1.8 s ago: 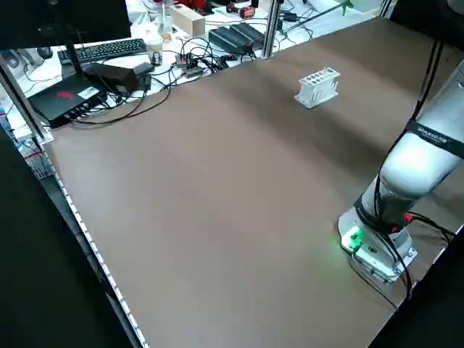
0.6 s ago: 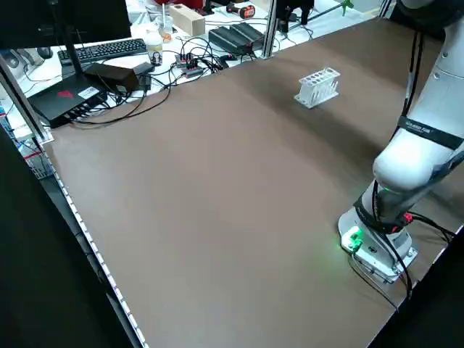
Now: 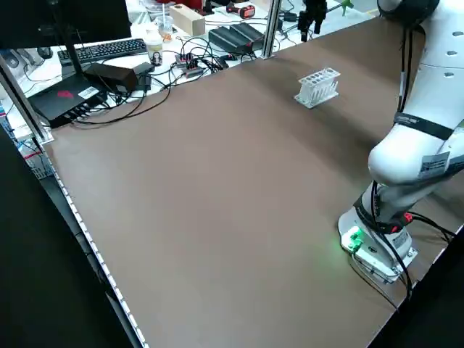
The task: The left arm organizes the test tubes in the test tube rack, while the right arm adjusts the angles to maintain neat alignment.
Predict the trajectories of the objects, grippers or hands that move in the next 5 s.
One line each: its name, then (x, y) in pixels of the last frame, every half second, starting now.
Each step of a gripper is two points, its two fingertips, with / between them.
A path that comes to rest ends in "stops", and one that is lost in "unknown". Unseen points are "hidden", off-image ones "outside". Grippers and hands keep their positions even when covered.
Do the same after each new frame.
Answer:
black robot gripper: (304, 41)/(317, 33) (310, 48)/(322, 41) (316, 55)/(328, 48) (320, 62)/(332, 55) (321, 68)/(333, 62) (322, 69)/(331, 65) (322, 71)/(329, 68) (323, 72)/(328, 70) stops

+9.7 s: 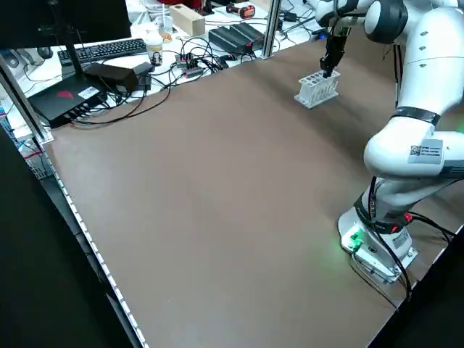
clear glass test tube: (325, 81) (325, 81) (325, 81) (325, 81) (325, 81) (325, 80) (326, 79) (326, 77) (327, 75) (328, 71) (329, 66)
black robot gripper: (325, 78)/(329, 75) (325, 78)/(329, 76) (325, 78)/(329, 76) (326, 77)/(329, 76) (326, 77)/(329, 75) (326, 76)/(330, 74) (327, 74)/(330, 73) (327, 72)/(331, 71) (328, 70)/(331, 69) (329, 66)/(332, 64) (331, 60)/(334, 59)

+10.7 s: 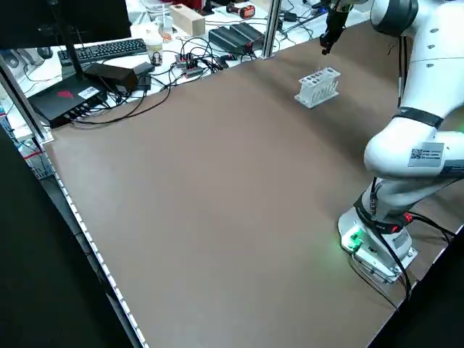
clear glass test tube: (321, 62) (322, 63) (322, 64) (321, 65) (320, 67) (320, 70) (319, 73) stops

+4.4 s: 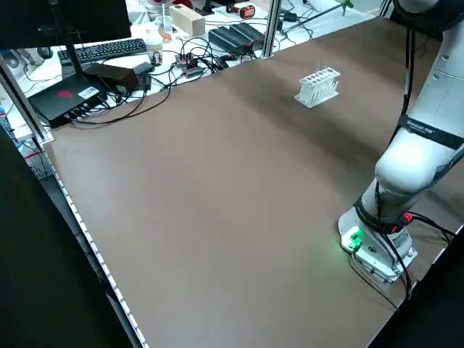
black robot gripper: outside outside (351, 36)/(360, 37) (341, 42)/(348, 44) (330, 49)/(334, 52) (320, 56)/(323, 59) (317, 60)/(319, 62) (314, 63)/(316, 65) stops

